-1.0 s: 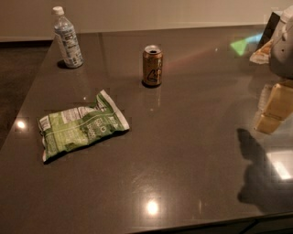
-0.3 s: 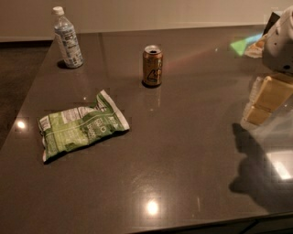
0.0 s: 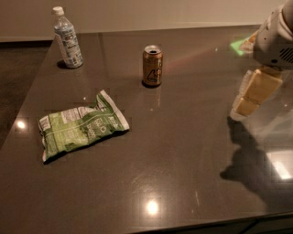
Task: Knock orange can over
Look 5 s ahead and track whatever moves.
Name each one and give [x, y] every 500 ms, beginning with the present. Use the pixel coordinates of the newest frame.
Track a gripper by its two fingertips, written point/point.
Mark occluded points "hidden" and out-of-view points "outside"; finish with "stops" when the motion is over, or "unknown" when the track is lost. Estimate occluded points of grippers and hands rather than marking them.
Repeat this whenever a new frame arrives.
orange can: [152, 66] [152, 66] [152, 66] [152, 66] [152, 66] [152, 66] [152, 66] [153, 66] [153, 64] [154, 63] [157, 59]
robot gripper: [235, 117]/[240, 48] [218, 107]/[230, 45] [200, 98]/[217, 45] [181, 89]/[204, 46] [163, 80]/[191, 47] [154, 76]/[183, 45] [145, 72]/[174, 44] [140, 68]/[164, 45] [142, 64]/[151, 54] [143, 63]/[152, 53] [146, 59]/[154, 49]

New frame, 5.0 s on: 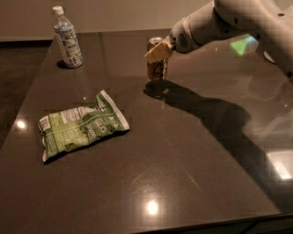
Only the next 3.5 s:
orange can: [157, 59] [169, 59] [181, 64] [187, 73] [193, 83] [197, 91] [196, 96] [195, 98]
robot gripper: [146, 59]/[154, 49] [158, 60]/[164, 49] [170, 65]/[175, 52] [177, 76]/[181, 62] [183, 87]/[187, 72] [187, 98]/[191, 82] [187, 104]/[190, 88] [187, 107]/[190, 90]

